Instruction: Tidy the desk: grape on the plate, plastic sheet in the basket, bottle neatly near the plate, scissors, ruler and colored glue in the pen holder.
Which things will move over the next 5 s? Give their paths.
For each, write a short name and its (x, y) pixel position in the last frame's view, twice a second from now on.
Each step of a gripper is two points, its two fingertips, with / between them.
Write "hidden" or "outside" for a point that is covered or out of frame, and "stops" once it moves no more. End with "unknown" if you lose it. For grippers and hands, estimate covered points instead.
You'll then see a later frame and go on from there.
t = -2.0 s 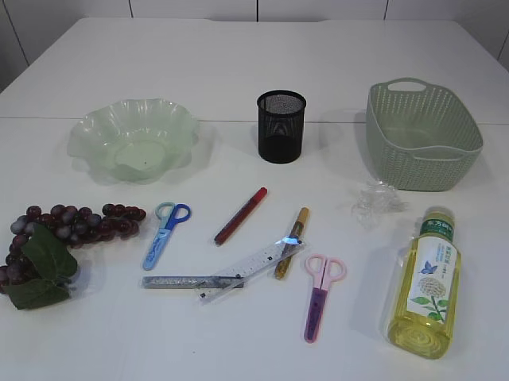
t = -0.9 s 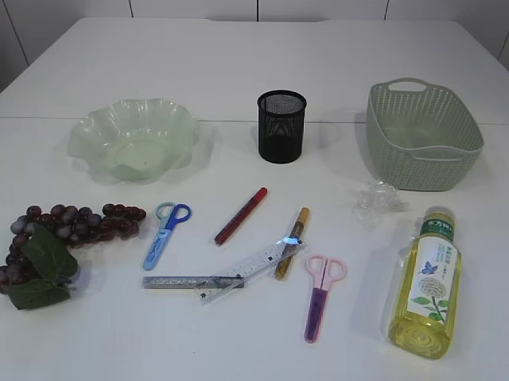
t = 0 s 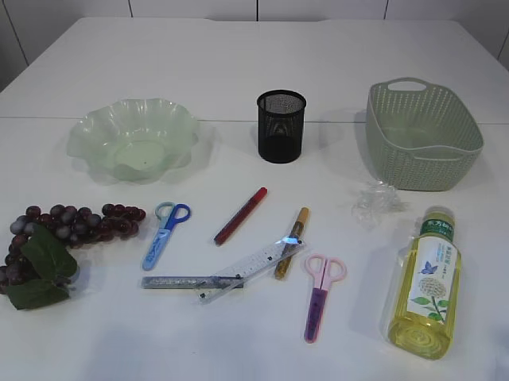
robot's left gripper: outside outside outside outside outside/(18, 223) outside/(35, 216) outside/(42, 229) (5, 248)/(52, 241) (8, 256)/(53, 249) (14, 259)/(48, 254) (25, 256)/(32, 255)

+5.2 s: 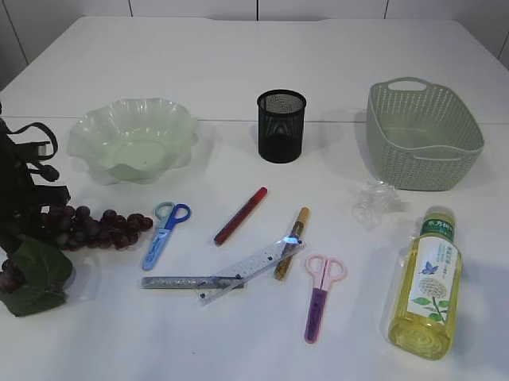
bunch of dark grapes with leaves: (60, 252) (57, 242) (56, 225) (49, 209) (43, 193) (43, 152) (44, 91) (66, 73) (89, 89) (115, 103) (118, 119)
robot's left gripper: (22, 259)/(29, 258) (19, 242)/(26, 241) (24, 221)/(31, 219) (14, 197)/(21, 195) (12, 181)/(19, 179) (10, 140)/(16, 139) (9, 75)/(15, 73) (43, 58)/(49, 56) (84, 72)/(89, 70) (104, 90)/(109, 88) (108, 107)/(115, 105)

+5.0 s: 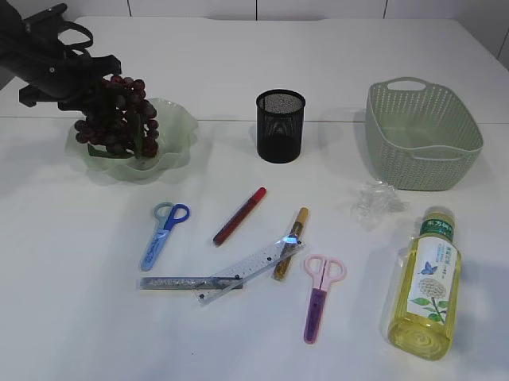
bunch of dark grapes with leaves: (118, 120) (120, 134) (127, 135) stops
robot's left gripper: (108, 107)/(115, 104) (104, 109)/(120, 104) (104, 80)/(124, 73) (93, 67)/(114, 61) (53, 39)/(82, 33) outside outside outside stops
robot's right gripper: outside outside outside outside outside (506, 172)/outside (473, 172)/outside (385, 176)/(436, 187) (369, 181)/(417, 193) (361, 180)/(405, 192) (359, 188)/(401, 199)

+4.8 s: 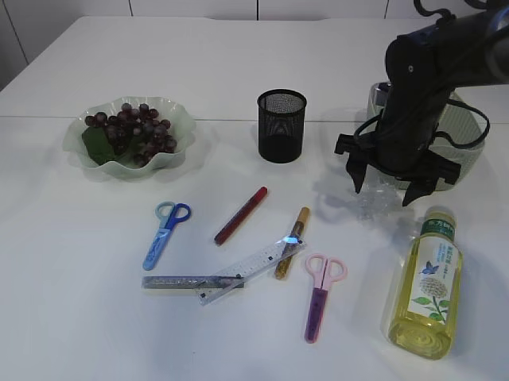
crumpled clear plastic sheet: (379, 203) (379, 203) (379, 203) (379, 203) (379, 203) (379, 203) (378, 203) (377, 203) (377, 202) (376, 198) (365, 181)
robot's right gripper: (359, 189)/(402, 200) (357, 197)/(398, 207) (357, 189)/(397, 199) (356, 192)/(396, 202) (354, 190)/(394, 200) (353, 198)/(393, 208) (360, 203)/(385, 209) (366, 205)/(378, 208) (374, 205)/(375, 205) (375, 206)/(376, 207) (361, 198)/(362, 198)

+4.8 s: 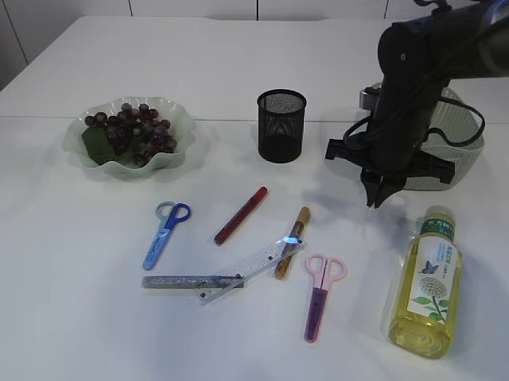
crumpled clear plastic sheet: (374, 195) (354, 158) (408, 54) (464, 62) (451, 71) (439, 85) (429, 104) (420, 123) (414, 135) stops
robot's right gripper: (372, 202)/(373, 202) (353, 172)/(354, 173) (411, 63)/(412, 63) (465, 74)/(466, 75) (453, 99)/(454, 99) (433, 86)/(456, 88) (424, 79)/(461, 84) (409, 63)/(444, 69) (446, 21)/(486, 29) (507, 50)/outside outside

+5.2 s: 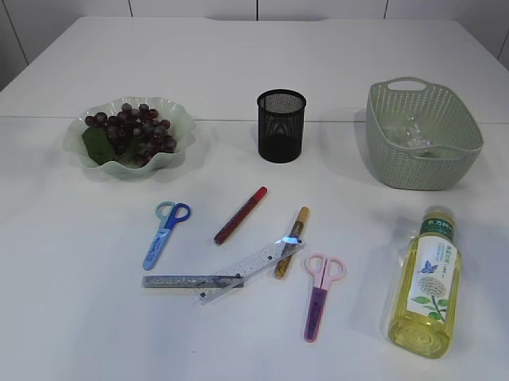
robot's right gripper: outside outside (502, 187)/outside (438, 249)/(507, 275) (420, 268)/(486, 290) (404, 279)/(467, 298) (403, 282)/(464, 299) (402, 286)/(463, 302) (403, 286)/(464, 303) (406, 286)/(468, 303) (402, 301)/(463, 317)

